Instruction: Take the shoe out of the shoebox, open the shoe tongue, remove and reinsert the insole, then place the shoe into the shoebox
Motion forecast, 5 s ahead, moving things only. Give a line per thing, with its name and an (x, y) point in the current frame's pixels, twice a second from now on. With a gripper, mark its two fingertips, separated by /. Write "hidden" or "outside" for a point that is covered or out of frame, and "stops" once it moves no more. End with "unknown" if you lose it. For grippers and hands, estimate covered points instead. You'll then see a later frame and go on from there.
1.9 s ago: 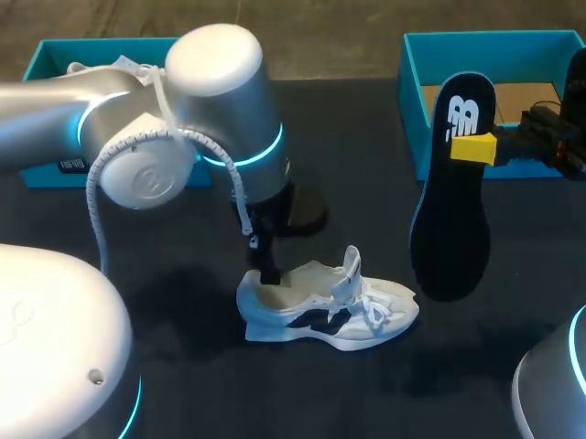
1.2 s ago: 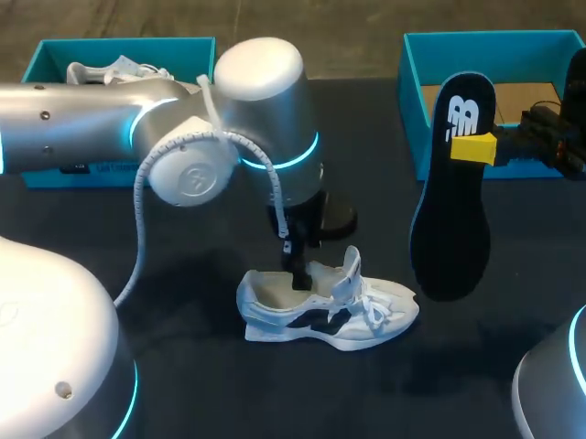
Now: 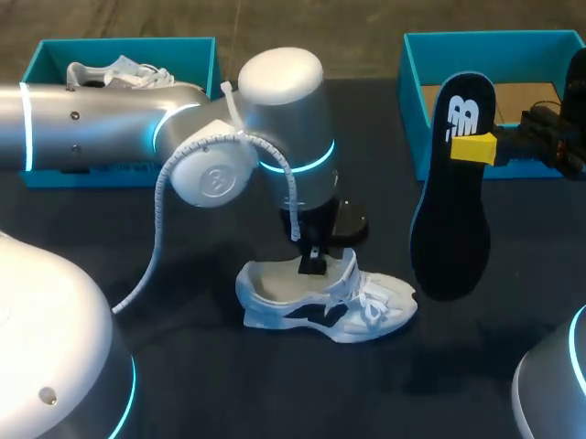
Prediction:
white sneaker: (325, 299) (315, 301) (293, 297) (272, 316) (266, 337) (274, 349) (286, 359) stops
robot's left gripper: (321, 275)/(321, 277) (315, 275)/(314, 277) (296, 274)/(294, 275) (279, 293)/(276, 294) (277, 318)/(274, 318) (288, 331)/(285, 331) (298, 345)/(296, 344) (330, 333)/(303, 335) (352, 270)/(300, 291) (325, 213)/(280, 248) (320, 202)/(282, 241)

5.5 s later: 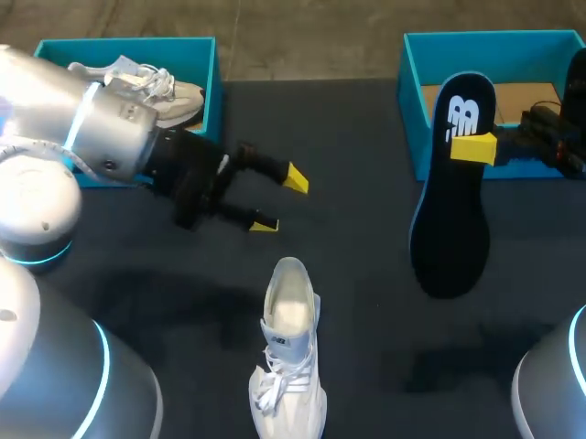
black and blue insole: (453, 190) (453, 190) (452, 189) (443, 173) (432, 154) (413, 143) (396, 139) (374, 154) (360, 160) (349, 165) (345, 164)
robot's left gripper: (305, 191)/(278, 226) (294, 183)/(280, 220) (286, 173)/(278, 208) (272, 168)/(275, 201) (272, 167)/(276, 200) (272, 167)/(275, 200) (272, 166)/(276, 199) (268, 154)/(277, 185) (273, 150)/(282, 182) (294, 144)/(299, 177) (313, 140)/(316, 173)
robot's right gripper: (450, 148)/(449, 147) (450, 148)/(449, 147) (451, 144)/(450, 143) (434, 111)/(433, 111) (427, 101)/(426, 101) (403, 87)/(403, 88) (390, 83)/(389, 83) (360, 101)/(360, 102) (351, 102)/(351, 104) (337, 113)/(337, 114) (335, 112)/(335, 113)

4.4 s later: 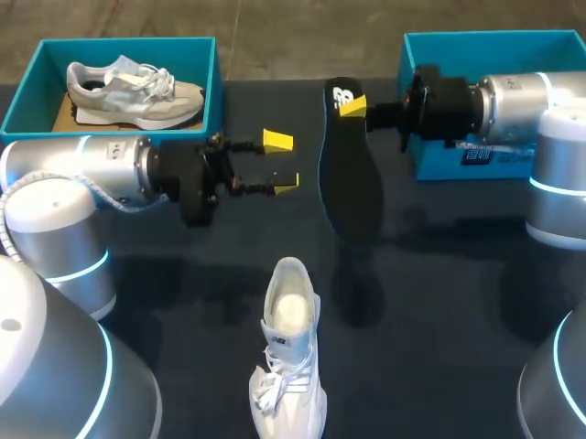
black and blue insole: (350, 166) (345, 164) (345, 164) (345, 164) (346, 162) (344, 162) (324, 168) (290, 181) (276, 162) (275, 153) (276, 146)
robot's left gripper: (292, 146)/(297, 179) (309, 142)/(312, 174) (332, 139)/(332, 163) (338, 145)/(338, 160) (343, 146)/(343, 151) (344, 148)/(344, 150) (320, 154)/(320, 157) (286, 164)/(286, 168) (274, 155)/(274, 160) (272, 152)/(271, 156) (268, 149)/(268, 152)
robot's right gripper: (340, 113)/(340, 114) (335, 112)/(335, 113) (335, 112)/(335, 113) (335, 112)/(335, 113) (335, 112)/(335, 113) (338, 102)/(337, 114) (353, 104)/(348, 145) (359, 109)/(354, 151) stops

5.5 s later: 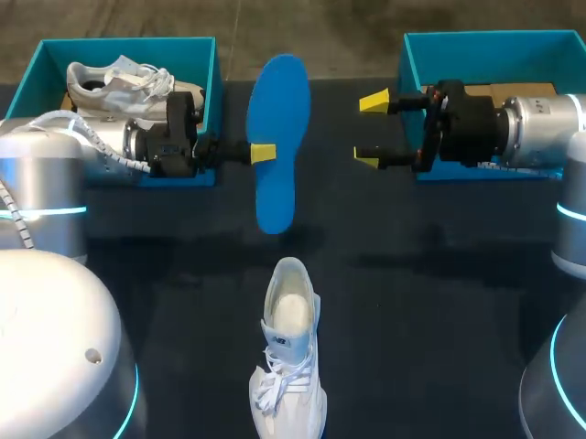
black and blue insole: (277, 139) (278, 148) (281, 155) (281, 160) (282, 169) stops
robot's left gripper: (274, 149)/(274, 150) (275, 146)/(275, 145) (278, 145)/(278, 143) (274, 151)/(274, 149) (282, 159)/(281, 157) stops
robot's right gripper: (359, 109)/(354, 150) (359, 109)/(354, 150) (359, 109)/(354, 150) (359, 109)/(354, 150) (359, 109)/(354, 150) (359, 109)/(354, 150) (338, 101)/(351, 147) (306, 95)/(339, 137) (288, 87)/(331, 126) (244, 89)/(301, 116) (233, 100)/(297, 113)

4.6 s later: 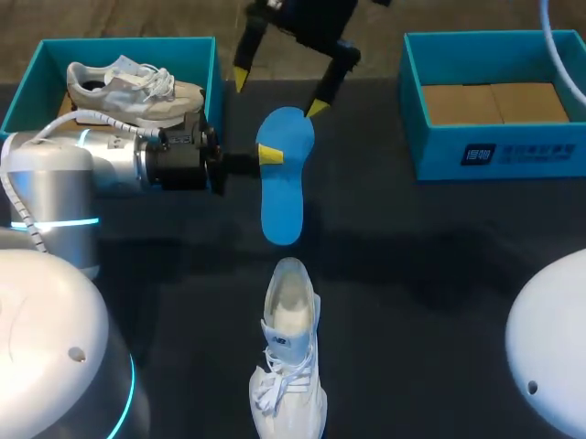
black and blue insole: (285, 172) (285, 172) (285, 172) (285, 172) (285, 173) (285, 173) (285, 173) (283, 172) (274, 165) (258, 152) (263, 153)
robot's left gripper: (282, 160)/(282, 158) (282, 160)/(282, 158) (282, 160)/(282, 158) (282, 160)/(282, 158) (282, 160)/(282, 158) (282, 160)/(282, 158) (282, 160)/(282, 158) (282, 160)/(282, 158) (269, 164)/(269, 163) (257, 157)/(256, 158) (258, 153)/(257, 154)
robot's right gripper: (241, 91)/(301, 115) (232, 104)/(295, 114) (216, 111)/(279, 116) (243, 115)/(304, 127) (269, 127)/(321, 146) (287, 135)/(326, 163) (312, 141)/(334, 173) (322, 141)/(330, 178) stops

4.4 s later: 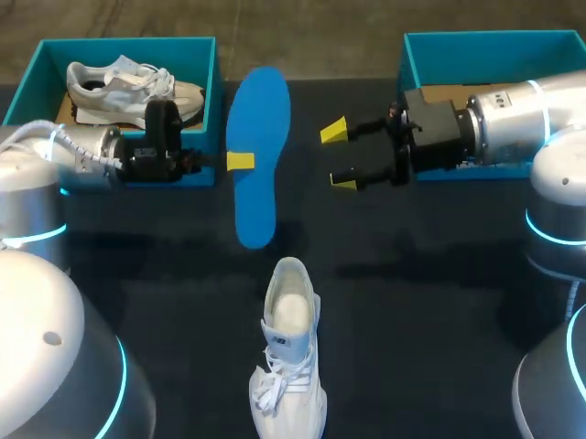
black and blue insole: (257, 152) (262, 153) (267, 154) (272, 155) (268, 160) (259, 172) (245, 189) (239, 188) (237, 177) (237, 173) (239, 171)
robot's left gripper: (254, 160)/(253, 160) (258, 154)/(257, 155) (269, 158)/(269, 160) (267, 168)/(266, 172) (268, 169)/(267, 172) (254, 173)/(254, 176) (240, 182)/(240, 185) (240, 180)/(241, 183) (232, 162)/(232, 164) (237, 157)/(237, 159) (237, 157)/(236, 159)
robot's right gripper: (322, 141)/(331, 178) (322, 140)/(331, 178) (322, 140)/(331, 177) (322, 140)/(331, 178) (321, 140)/(330, 177) (321, 140)/(330, 177) (321, 140)/(330, 177) (321, 140)/(330, 177) (322, 140)/(331, 177) (322, 140)/(331, 177) (308, 145)/(318, 179)

